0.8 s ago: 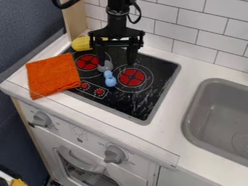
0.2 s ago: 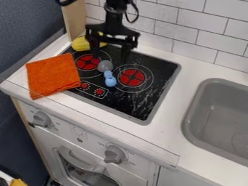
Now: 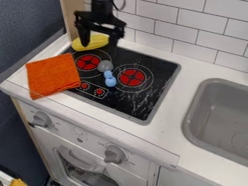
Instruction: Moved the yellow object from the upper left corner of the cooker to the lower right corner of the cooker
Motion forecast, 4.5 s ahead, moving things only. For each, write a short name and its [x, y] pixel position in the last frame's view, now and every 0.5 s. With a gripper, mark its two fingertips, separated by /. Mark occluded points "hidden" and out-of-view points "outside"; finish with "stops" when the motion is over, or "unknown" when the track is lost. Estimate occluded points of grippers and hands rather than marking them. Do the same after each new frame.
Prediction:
yellow toy corn cob: [90, 43] [90, 43] [90, 43] [90, 43] [90, 42] [92, 44] [105, 52] [118, 61] [129, 71] [138, 84]
black robot gripper: [85, 46]/[112, 50] [76, 37]/[94, 46] [78, 34]/[91, 44] [81, 37]/[93, 47] [83, 43]/[91, 52] [86, 46]/[94, 54] [98, 55]/[109, 64] [110, 64]/[124, 73] [121, 75]/[136, 85] [129, 88]/[145, 98]

